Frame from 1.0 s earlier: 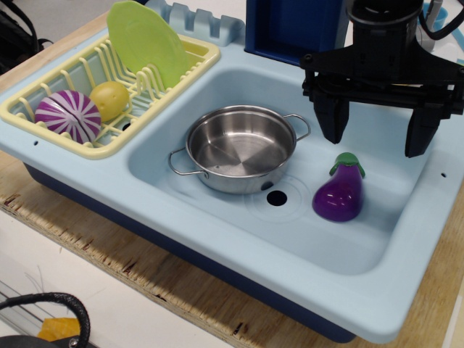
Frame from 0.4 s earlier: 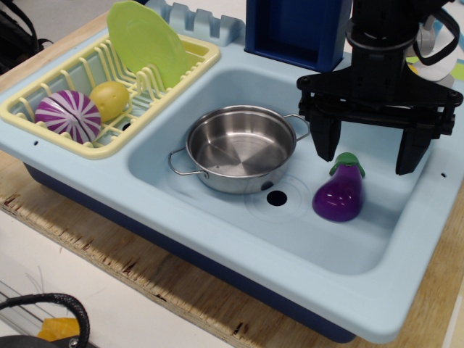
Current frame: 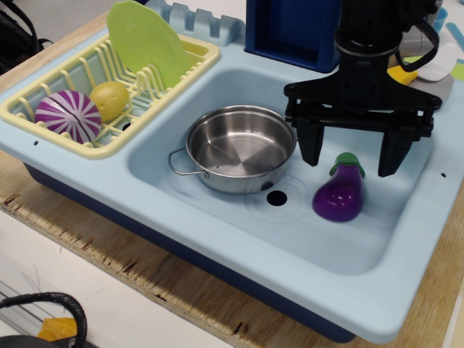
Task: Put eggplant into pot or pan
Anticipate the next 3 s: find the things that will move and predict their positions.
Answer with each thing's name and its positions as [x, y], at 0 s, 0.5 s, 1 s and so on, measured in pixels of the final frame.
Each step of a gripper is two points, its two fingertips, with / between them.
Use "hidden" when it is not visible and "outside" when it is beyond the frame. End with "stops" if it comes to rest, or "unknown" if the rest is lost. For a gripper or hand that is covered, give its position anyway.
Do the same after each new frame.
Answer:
purple toy eggplant: [341, 190] [341, 190] [341, 190] [338, 188] [334, 184] [337, 173] [292, 137]
black robot gripper: [312, 165]/[384, 175] [308, 179]/[377, 185] [309, 193]/[377, 196] [304, 208]/[367, 207] [304, 210]/[362, 207] [304, 201]/[369, 199] [259, 164]/[322, 159]

